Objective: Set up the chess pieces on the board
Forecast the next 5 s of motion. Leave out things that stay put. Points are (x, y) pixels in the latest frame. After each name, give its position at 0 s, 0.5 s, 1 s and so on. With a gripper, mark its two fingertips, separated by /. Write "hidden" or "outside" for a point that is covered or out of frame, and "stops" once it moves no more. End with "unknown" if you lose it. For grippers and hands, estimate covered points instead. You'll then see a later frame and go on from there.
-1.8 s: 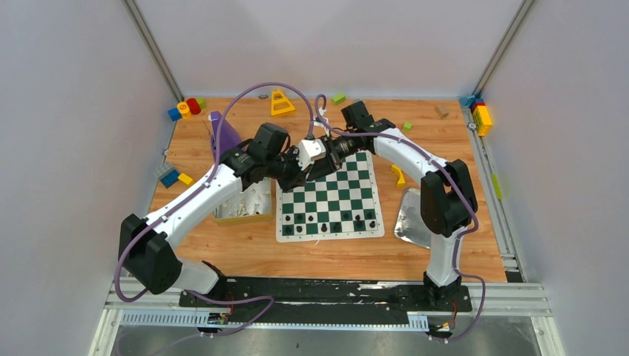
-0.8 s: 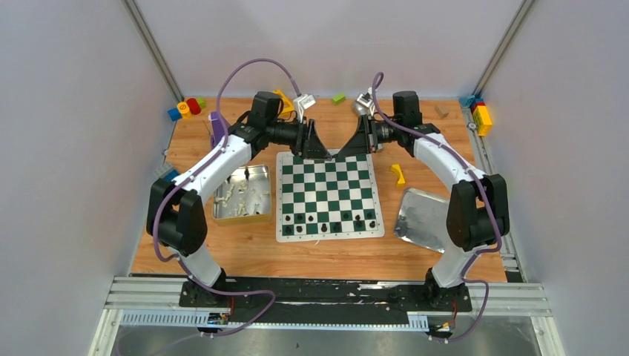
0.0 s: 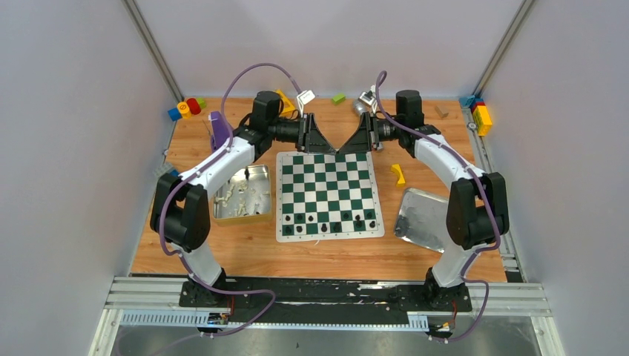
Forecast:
black chess piece: (336, 153) (336, 153) (337, 153) (335, 157) (328, 177) (338, 199) (345, 216) (347, 222) stops
robot's left gripper: (333, 151)/(336, 152) (336, 152)/(337, 152) (336, 153)/(337, 153) (336, 157)/(336, 157) (322, 172)/(322, 172) (333, 202)/(333, 203) (345, 215)/(345, 216) (347, 220)/(347, 221) stops
robot's right gripper: (340, 151)/(340, 151) (341, 149)/(341, 150) (341, 150)/(341, 150) (342, 151)/(341, 152) (378, 144)/(379, 144) (409, 151)/(413, 149) (422, 153)/(426, 151) stops

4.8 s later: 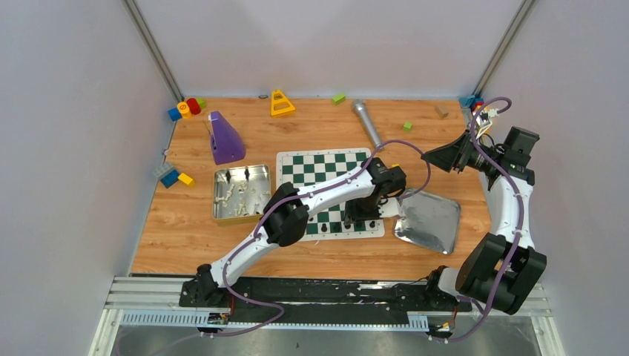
robot's left gripper: (347, 224)/(347, 225) (347, 220)/(348, 228) (348, 209)/(350, 225) (288, 170)/(298, 188) (234, 167)/(246, 173) (224, 175)/(230, 176) (226, 177)/(231, 178) (226, 179)/(230, 179) (227, 178)/(228, 178) (226, 180)/(226, 180) (258, 178)/(258, 178)
robot's right gripper: (422, 155)/(425, 152) (421, 155)/(425, 152) (421, 155)/(424, 153) (421, 156)/(424, 154) (421, 156)/(425, 155) (421, 156)/(424, 155) (421, 156)/(424, 155) (421, 156)/(424, 155) (421, 156)/(424, 155) (421, 156)/(424, 156) (383, 157)/(384, 155)

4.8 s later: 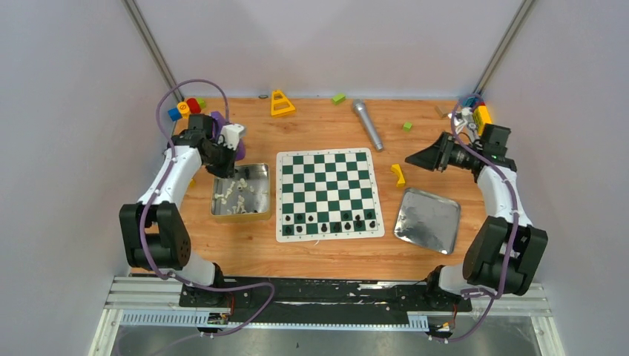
black chess pawn: (234, 175) hidden hidden hidden hidden hidden hidden (334, 160) stops
robot's left gripper: (235, 176)/(235, 176) (302, 180)/(302, 180) (316, 180)/(316, 180) (317, 181)/(317, 181) (317, 181)/(317, 181) (316, 180)/(316, 180) (314, 165)/(320, 182) (322, 146)/(328, 159) (333, 152)/(336, 160) (335, 153)/(338, 159) (339, 157)/(340, 159)
robot's right gripper: (405, 158)/(408, 157) (341, 164)/(340, 162) (325, 176)/(324, 174) (321, 175)/(320, 174) (318, 177)/(318, 176) (318, 177)/(317, 176) (323, 172)/(323, 172) (338, 159)/(338, 158) (340, 155)/(340, 155) stops

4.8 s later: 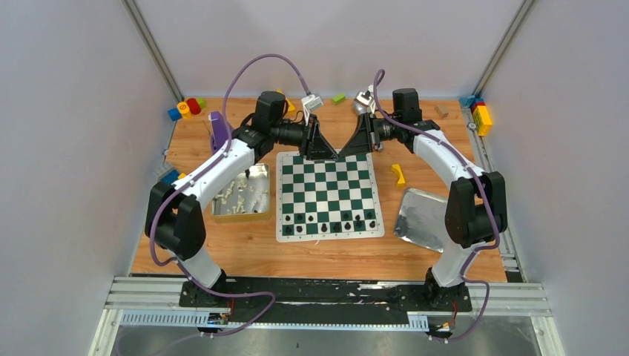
black chess pawn: (337, 157) (338, 158) (335, 159) (330, 180) (325, 201) (323, 213) stops
robot's left gripper: (337, 155)/(339, 158) (339, 158)/(340, 159) (336, 158)/(336, 159) (321, 188)/(322, 189) (321, 205)/(321, 205) (321, 217)/(321, 217) (322, 217)/(322, 217) (322, 214)/(323, 218) (320, 205)/(323, 218) (258, 162)/(271, 173) (245, 168)/(254, 172)
robot's right gripper: (340, 154)/(340, 154) (340, 155)/(340, 155) (345, 152)/(344, 152) (391, 153)/(397, 150) (410, 162)/(419, 158) stops

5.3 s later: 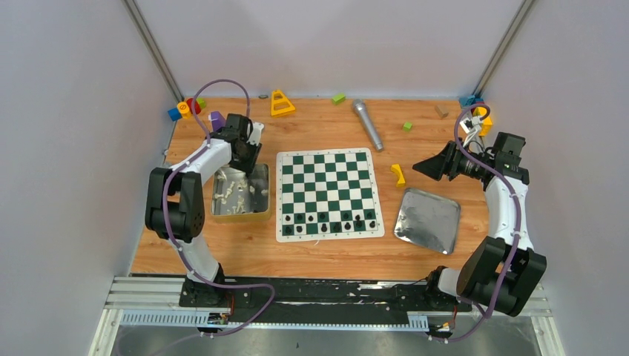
black chess pawn: (247, 171) hidden hidden hidden hidden hidden (268, 160) (314, 168) (326, 176) hidden hidden
robot's left gripper: (245, 169)/(252, 172) (246, 175)/(252, 176) (243, 174)/(248, 175) (244, 172)/(250, 172) (248, 169)/(250, 169) (250, 169)/(250, 169) (258, 156)/(258, 156) (317, 169)/(317, 170) (323, 178)/(323, 178) stops
robot's right gripper: (414, 165)/(421, 162) (413, 166)/(420, 163) (413, 166)/(420, 163) (413, 167)/(419, 163) (412, 167)/(418, 164) (412, 167)/(418, 164) (387, 165)/(392, 159) (342, 164)/(343, 159) (330, 171)/(330, 167) (325, 175)/(325, 172) (323, 174)/(323, 173)

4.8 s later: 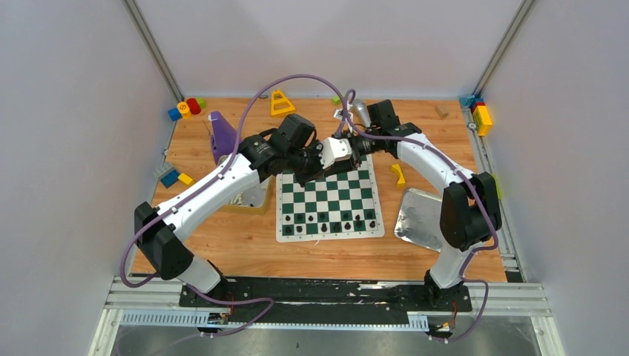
black chess pawn: hidden hidden hidden hidden (345, 150) (349, 140) (351, 139) (351, 141) (351, 143) (350, 151) (341, 183)
robot's left gripper: (323, 177)/(323, 177) (322, 176)/(322, 177) (314, 156)/(321, 170) (319, 138)/(328, 150) (339, 136)/(342, 136) (343, 137)/(344, 136) (347, 140)/(348, 138) (349, 141)/(349, 140) (350, 141)/(350, 141) (347, 148)/(347, 148) (339, 191)/(339, 191)
robot's right gripper: (324, 174)/(324, 173) (323, 174)/(323, 173) (336, 164)/(336, 164) (346, 154)/(347, 153) (349, 148)/(349, 147) (352, 139)/(352, 138) (351, 137)/(352, 136) (351, 139)/(351, 138) (351, 140)/(351, 139) (360, 138)/(362, 135) (407, 147)/(414, 143)

